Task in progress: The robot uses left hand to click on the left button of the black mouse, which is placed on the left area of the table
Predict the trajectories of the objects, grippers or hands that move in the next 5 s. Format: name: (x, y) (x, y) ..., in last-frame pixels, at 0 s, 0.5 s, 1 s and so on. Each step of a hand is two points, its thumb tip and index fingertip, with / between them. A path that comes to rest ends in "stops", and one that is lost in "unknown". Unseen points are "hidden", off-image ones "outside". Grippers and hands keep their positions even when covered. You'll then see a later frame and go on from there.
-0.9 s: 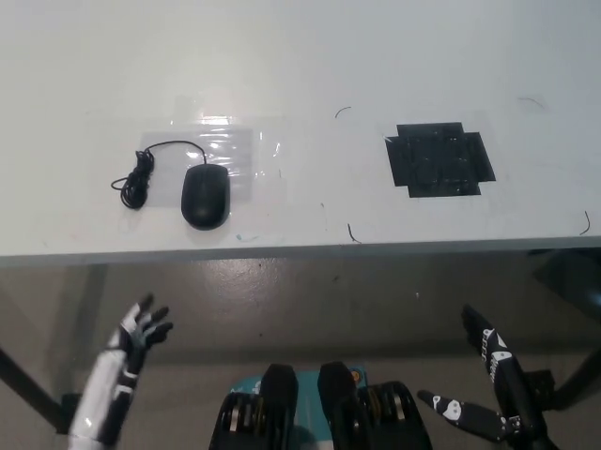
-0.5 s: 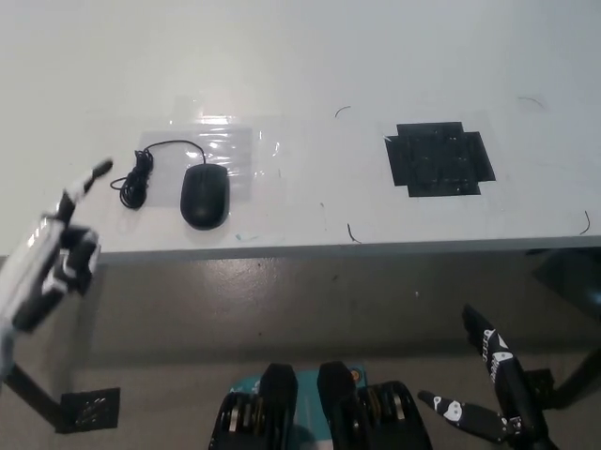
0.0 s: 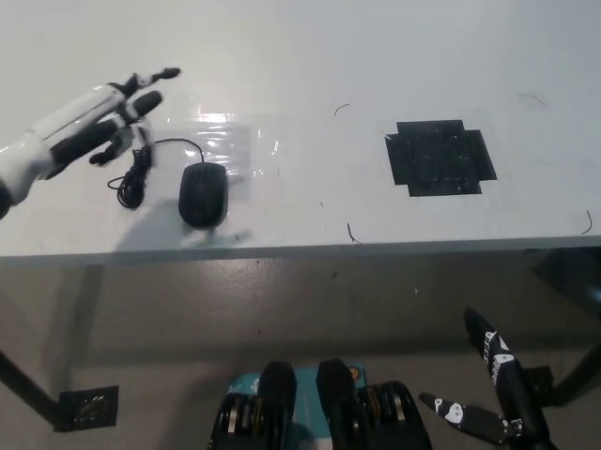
left robot hand: (159, 96)/(178, 71) (200, 77)/(193, 102) (207, 102)/(190, 129) (219, 141)/(190, 163) (226, 119)/(192, 141) (220, 115)/(181, 136) (218, 120)/(177, 139) (235, 125)/(192, 144) (242, 136)/(200, 155) (241, 145)/(198, 164) (242, 154)/(200, 170)
right robot hand: (422, 397)/(469, 309) (423, 393)/(470, 306) (427, 391)/(474, 303) (427, 389)/(474, 301) (427, 386)/(474, 298) (427, 385)/(474, 296) (427, 384)/(474, 295) (426, 384)/(473, 295) (427, 383)/(473, 293) stops

